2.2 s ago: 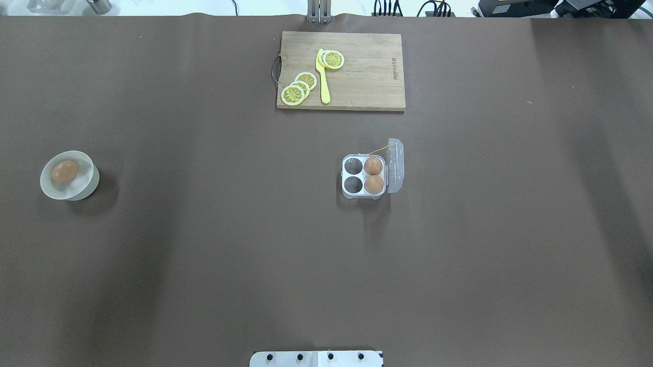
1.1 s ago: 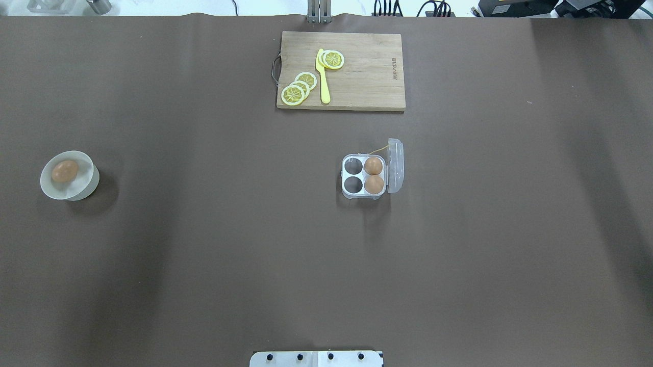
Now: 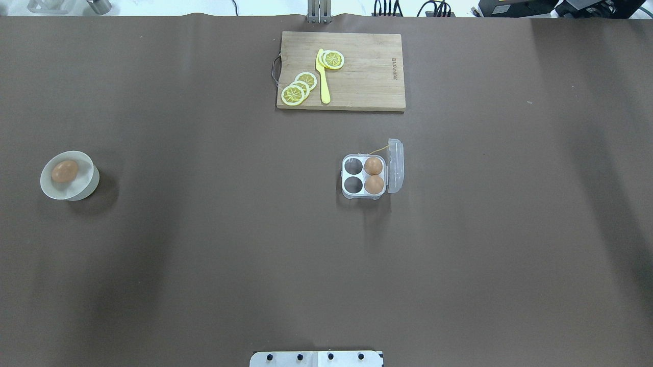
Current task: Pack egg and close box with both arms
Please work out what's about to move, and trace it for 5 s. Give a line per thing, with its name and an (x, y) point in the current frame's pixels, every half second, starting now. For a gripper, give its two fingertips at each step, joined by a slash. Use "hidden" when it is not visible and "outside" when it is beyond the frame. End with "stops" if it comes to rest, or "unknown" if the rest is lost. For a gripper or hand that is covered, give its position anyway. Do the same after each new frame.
robot's left gripper: outside outside outside (12, 140)/(50, 139) (37, 155)/(71, 156) (46, 165)/(80, 168) (49, 170)/(80, 173) (50, 172)/(81, 176) (52, 172)/(83, 176) stops

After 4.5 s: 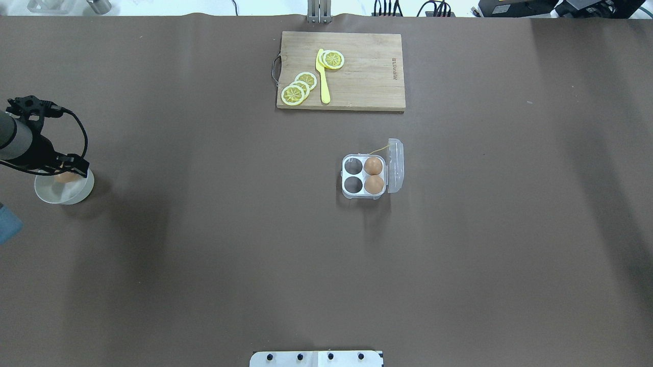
brown egg: (67, 173) (69, 173) (71, 174) (74, 175) (75, 175) (71, 176) (61, 179) (71, 163) (145, 106) (258, 138) (312, 158)
robot's left gripper: (56, 170)/(86, 174) (56, 170)/(87, 174) (58, 172)/(88, 176) (64, 174)/(85, 176) (66, 173)/(85, 176) (65, 174)/(84, 176) (54, 179)/(73, 182) (61, 164)/(80, 168) (136, 103)/(156, 103) (257, 140)/(276, 140) (305, 162)/(324, 161)

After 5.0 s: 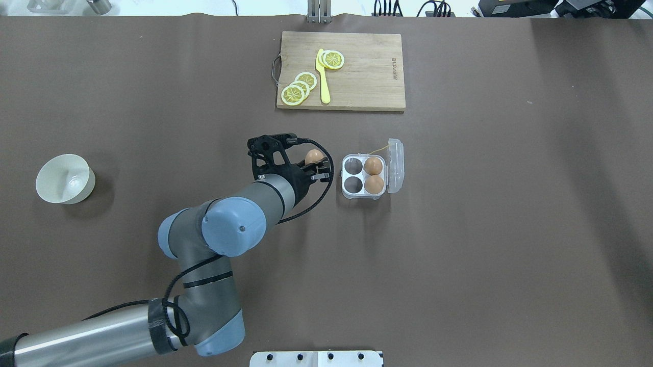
brown egg: (314, 159) (339, 160) (353, 162) (355, 167) (354, 173) (354, 179) stops
robot's left gripper: (308, 163)/(326, 161) (340, 166)/(359, 164) (347, 166)/(365, 164) (339, 168)/(373, 164) (336, 153)/(372, 148) (290, 124)/(325, 117) (223, 107)/(262, 94) (195, 98)/(235, 82) (188, 99)/(228, 83) (184, 98)/(224, 82) (182, 97)/(222, 80)
robot's right gripper: outside outside outside outside outside (648, 116)/outside (551, 133)/(583, 136) (467, 167)/(479, 170) (434, 179)/(434, 179) (414, 180)/(414, 180) (393, 170)/(393, 170)

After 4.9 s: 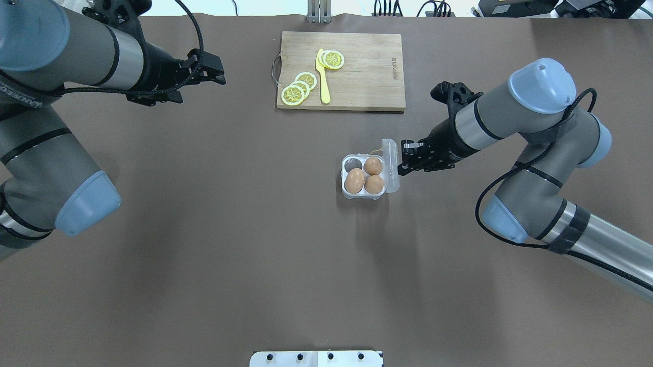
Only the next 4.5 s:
robot's left gripper: (183, 97)/(222, 80) (182, 96)/(222, 80) (173, 93)/(213, 75) (114, 99)/(154, 87) outside/(29, 87) outside outside outside outside outside
robot's right gripper: (399, 174)/(399, 174) (369, 163)/(369, 163) (364, 148)/(364, 148) (403, 95)/(420, 103) (510, 62)/(547, 70) (635, 71)/outside outside outside stops

